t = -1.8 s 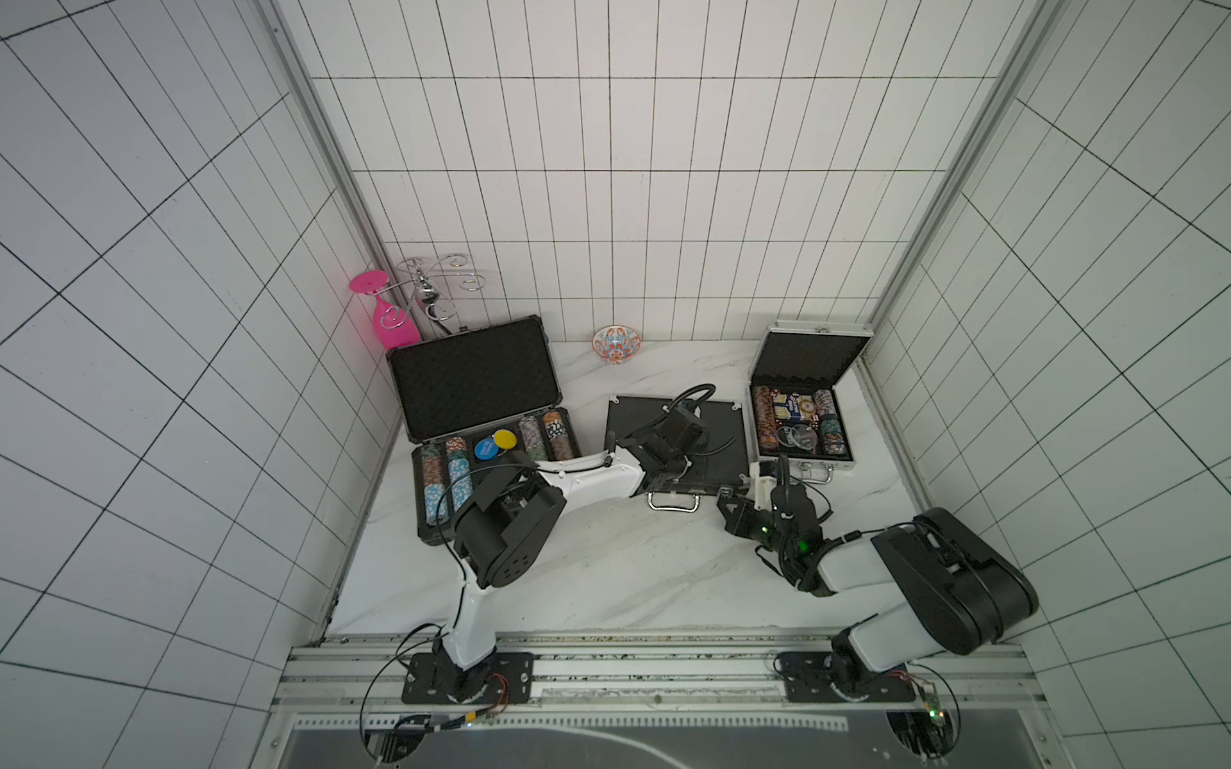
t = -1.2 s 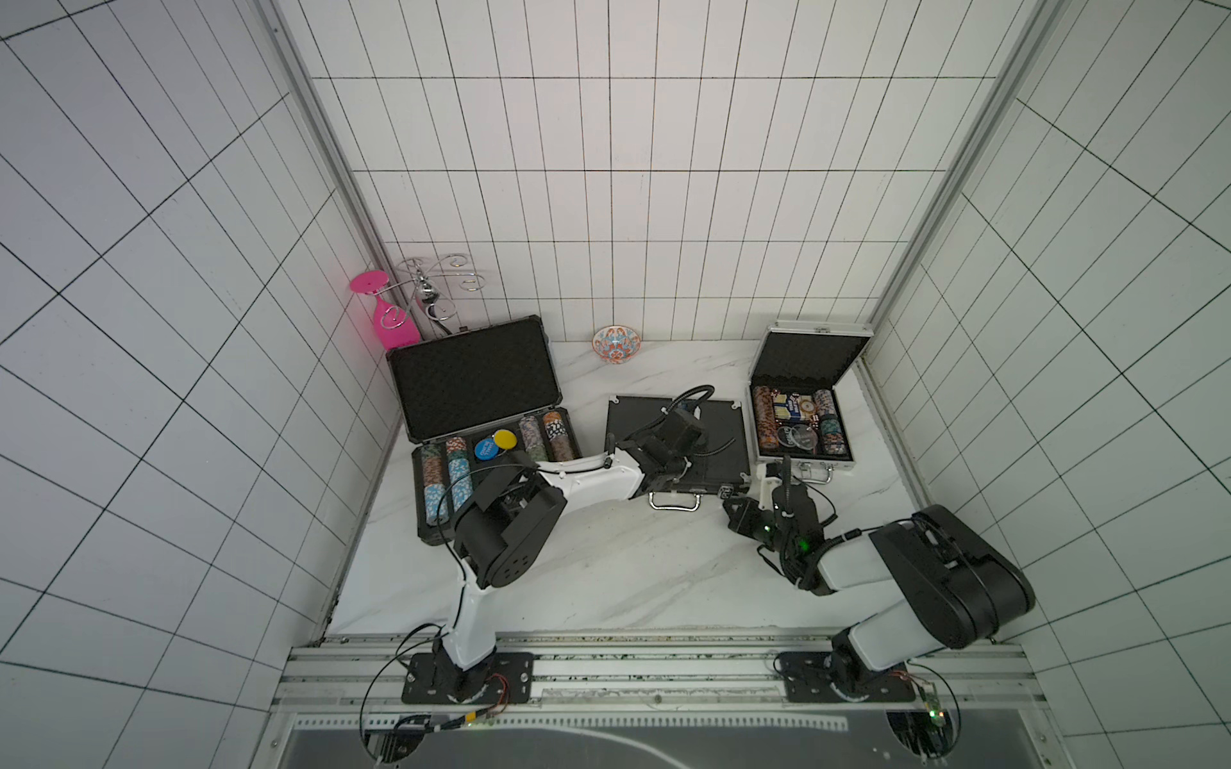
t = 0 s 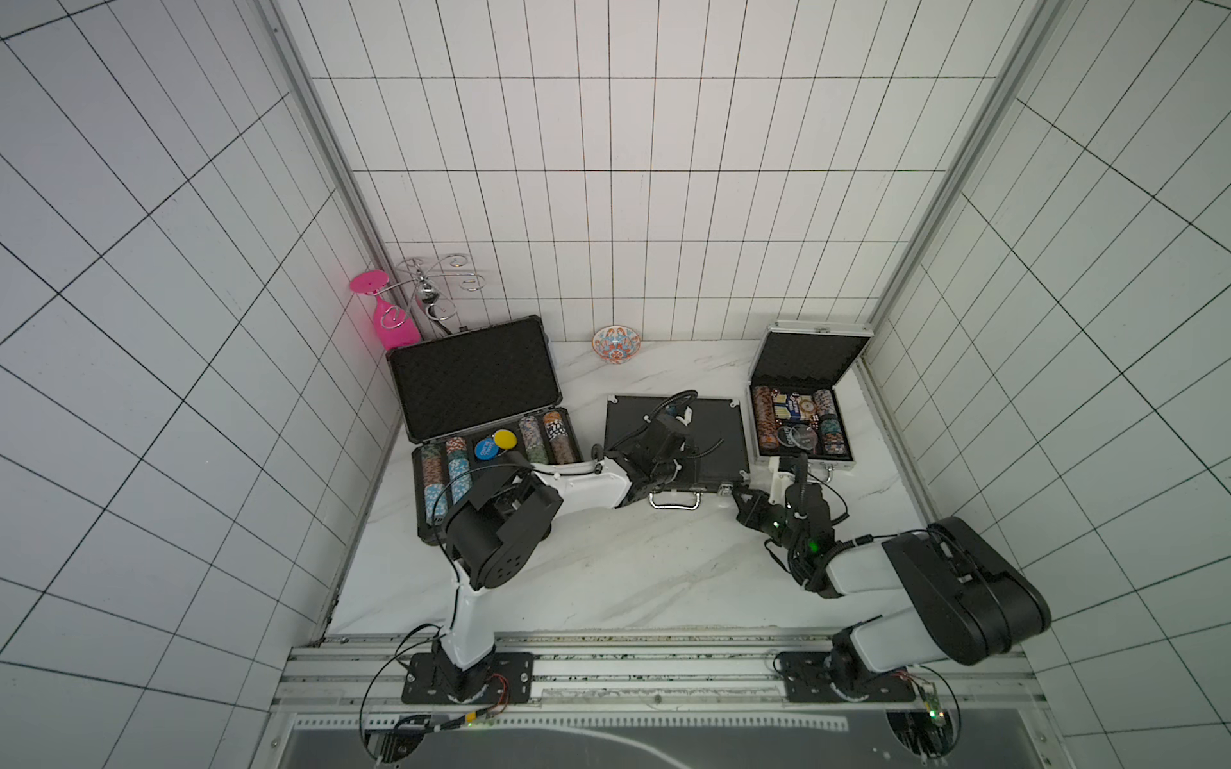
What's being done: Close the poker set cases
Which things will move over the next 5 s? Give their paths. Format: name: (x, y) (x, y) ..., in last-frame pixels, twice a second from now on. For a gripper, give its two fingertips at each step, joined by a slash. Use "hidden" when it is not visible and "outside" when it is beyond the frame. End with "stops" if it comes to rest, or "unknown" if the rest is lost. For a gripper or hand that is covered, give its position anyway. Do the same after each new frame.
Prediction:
robot's left gripper: (694, 459)/(698, 459) (694, 460)/(698, 460) (688, 464)/(692, 464) (686, 464)/(689, 464) (686, 463)/(689, 464) (666, 470)/(673, 472) (602, 497)/(610, 498) (610, 502)/(617, 502) (614, 499)/(621, 499) (618, 493)/(624, 493) (619, 487)/(624, 487)
robot's right gripper: (733, 491)/(734, 491) (726, 497)/(727, 497) (721, 494)/(722, 494) (733, 488)/(735, 489) (727, 481)/(754, 484) (708, 465)/(734, 462) (683, 441)/(703, 436) (665, 443)/(678, 438) stops

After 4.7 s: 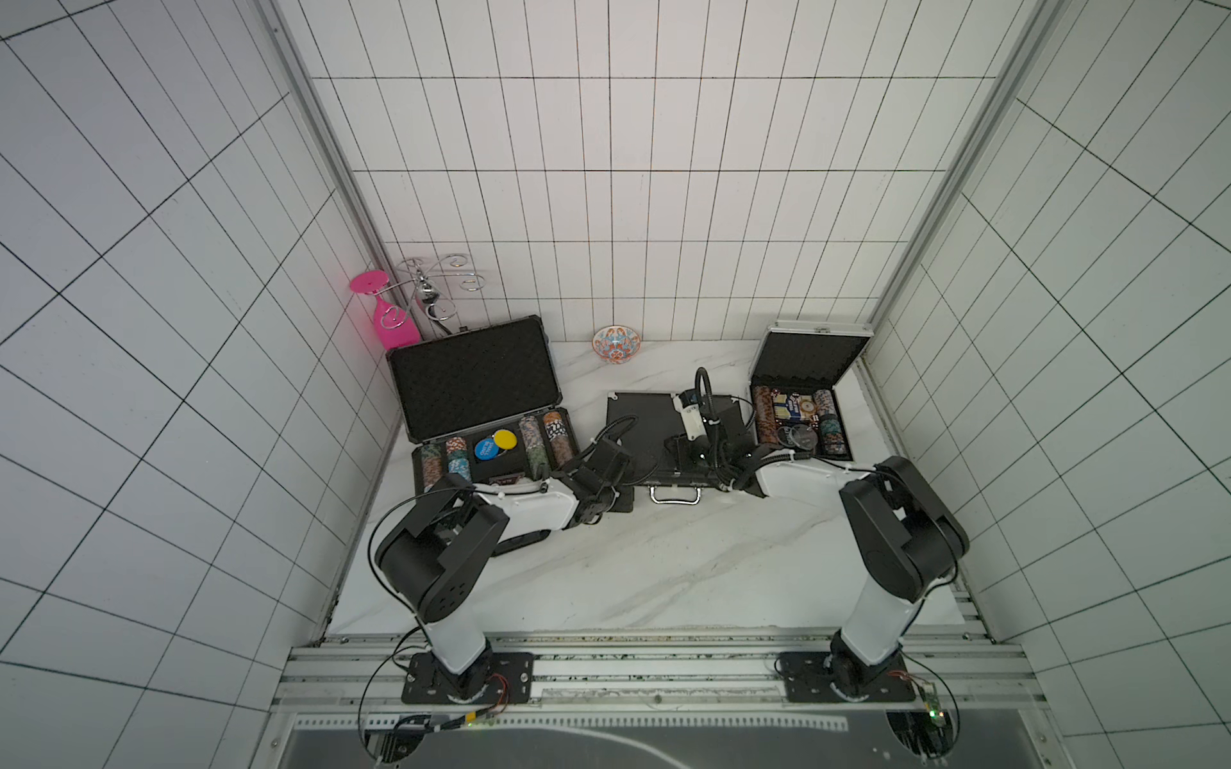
robot's left gripper: (619, 490)/(624, 490) (619, 486)/(624, 486) (617, 482)/(626, 482) (614, 461)/(624, 459) (610, 484)/(618, 483) (610, 481)/(619, 479) (609, 478)/(619, 477) (610, 476)/(620, 474) (609, 481)/(617, 479) (623, 476)/(631, 475) (625, 473)/(632, 472)

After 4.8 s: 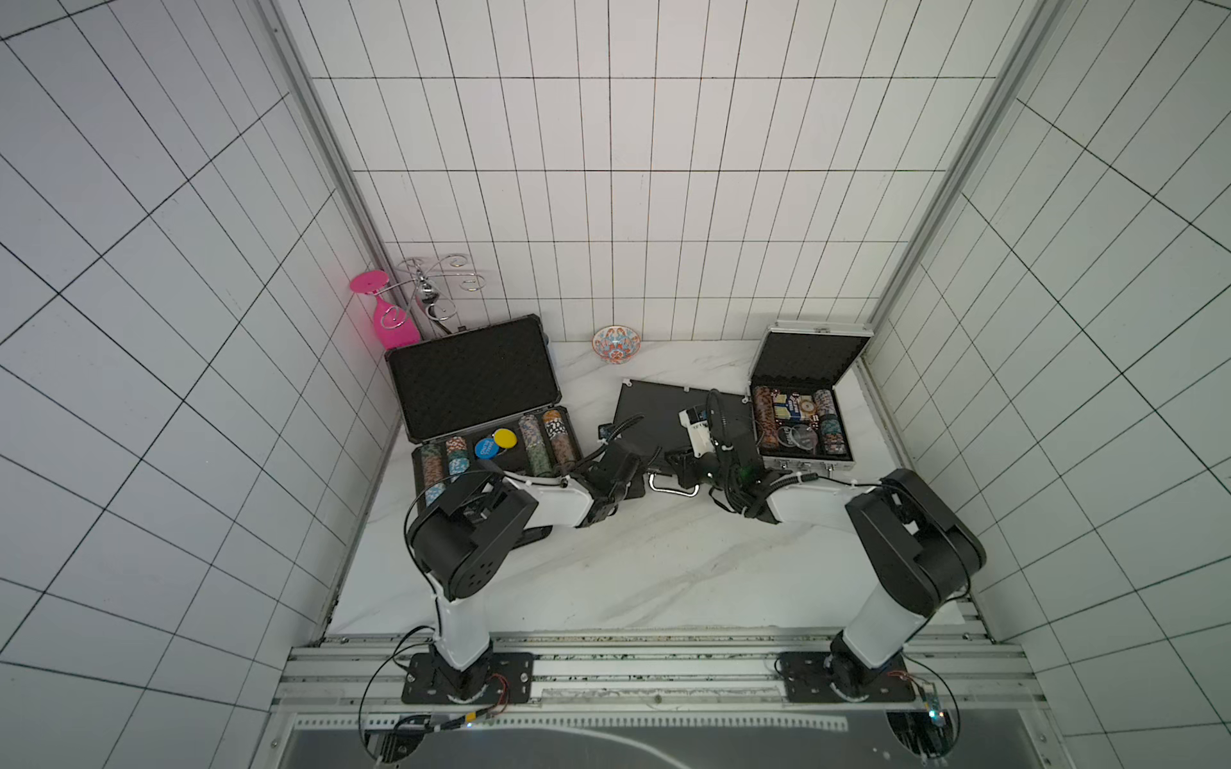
robot's left gripper: (624, 474)/(632, 472) (626, 470)/(632, 469) (649, 485)/(658, 484) (646, 422)/(658, 421) (640, 421)/(652, 421) (636, 427)/(646, 426) (634, 428)/(644, 427) (634, 428)/(643, 427) (633, 428)/(642, 427) (631, 428)/(641, 427) (618, 458)/(639, 457)
robot's right gripper: (664, 459)/(669, 457) (664, 459)/(668, 457) (662, 462)/(667, 461) (704, 462)/(712, 461) (722, 497)/(728, 497) (714, 497)/(720, 497) (723, 496)/(728, 497) (726, 489)/(729, 489) (728, 485)/(730, 486) (731, 485)/(735, 486) (708, 481)/(723, 482)

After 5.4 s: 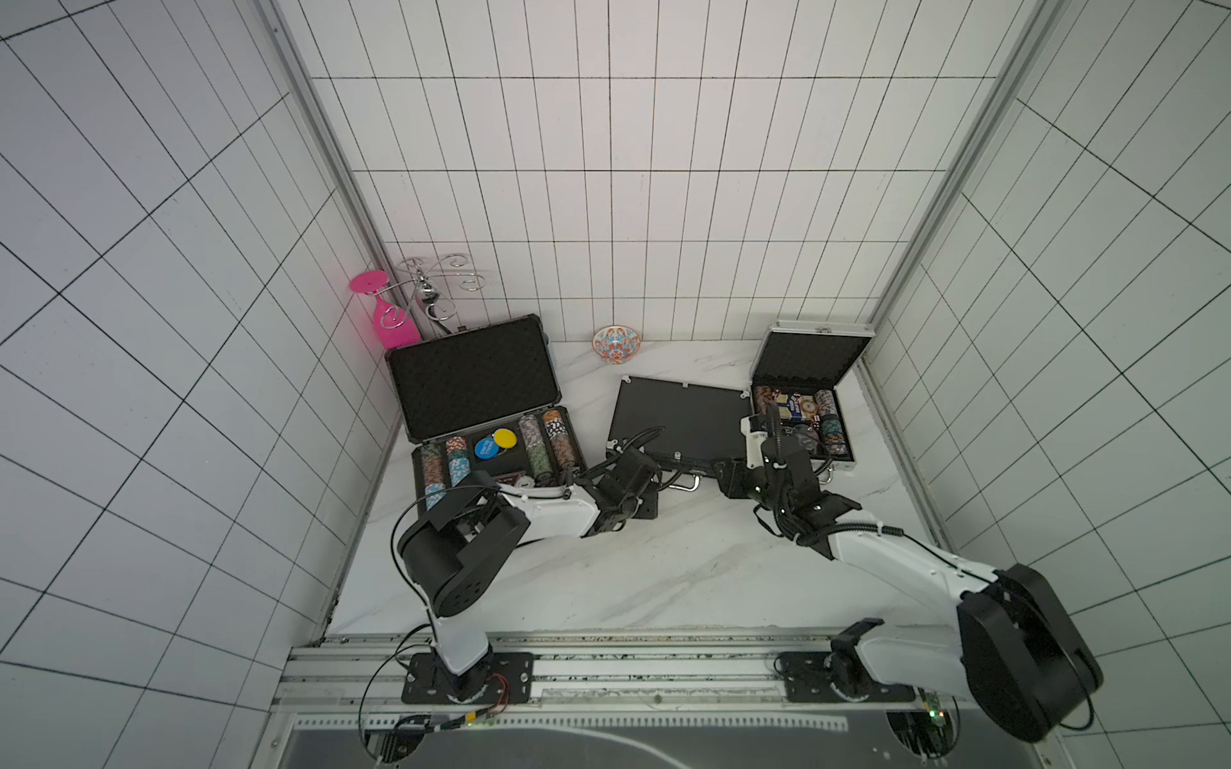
robot's left gripper: (634, 495)/(656, 496) (640, 473)/(658, 471) (648, 470)/(660, 470) (651, 469)/(657, 469) (645, 473)/(651, 474) (645, 466)/(652, 466) stops
robot's right gripper: (712, 462)/(728, 463) (714, 467)/(731, 467) (715, 466)/(731, 466) (719, 462)/(735, 462) (724, 459)/(740, 459) (728, 465)/(744, 465) (734, 471)/(759, 471) (734, 490)/(761, 490) (731, 484)/(755, 485) stops

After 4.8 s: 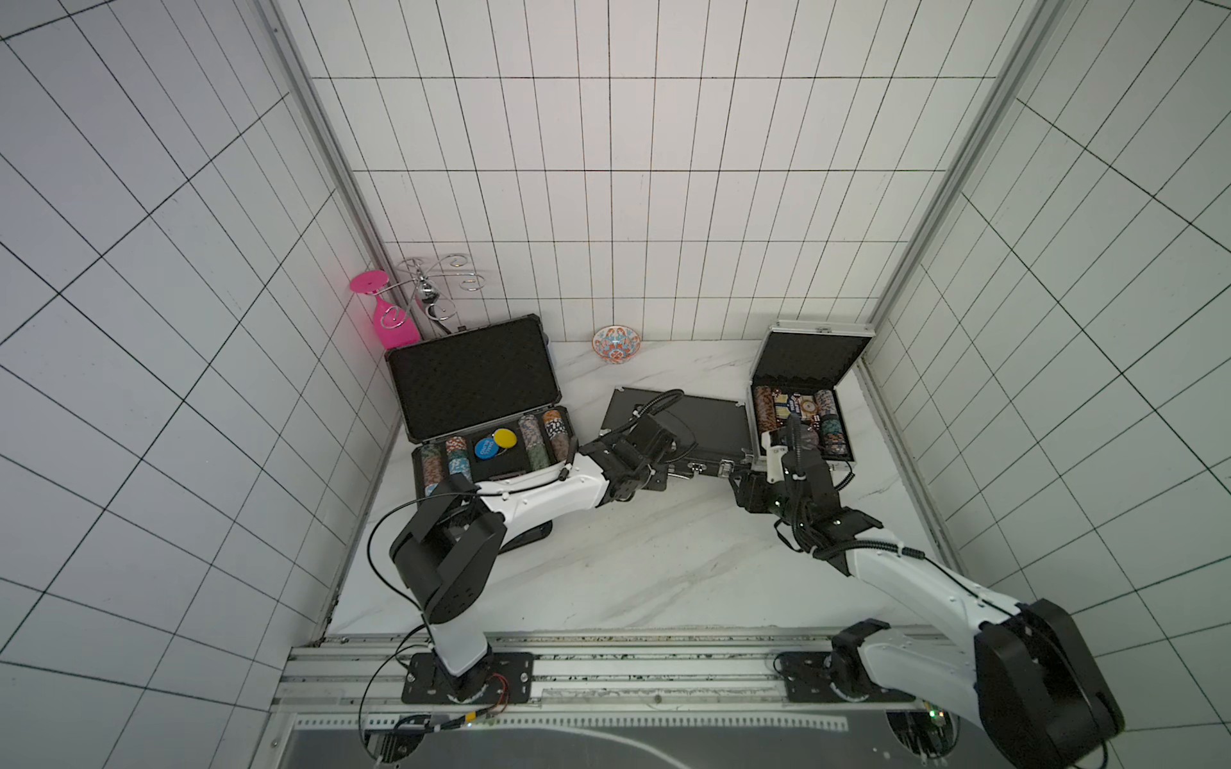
robot's left gripper: (647, 463)/(653, 464) (647, 463)/(654, 464) (646, 462)/(653, 463) (647, 462)/(653, 463) (650, 491)/(656, 491) (651, 495)/(664, 495) (604, 450)/(622, 448) (593, 497)/(608, 496) (600, 494)/(619, 493) (603, 485)/(621, 482) (608, 475)/(628, 472)
robot's right gripper: (731, 476)/(756, 477) (731, 477)/(752, 478) (731, 476)/(747, 476) (736, 476)/(757, 477) (740, 468)/(766, 469) (718, 470)/(744, 467) (692, 457)/(717, 451) (672, 459)/(696, 451) (669, 464)/(692, 455) (669, 463)/(692, 454) (691, 444)/(717, 439)

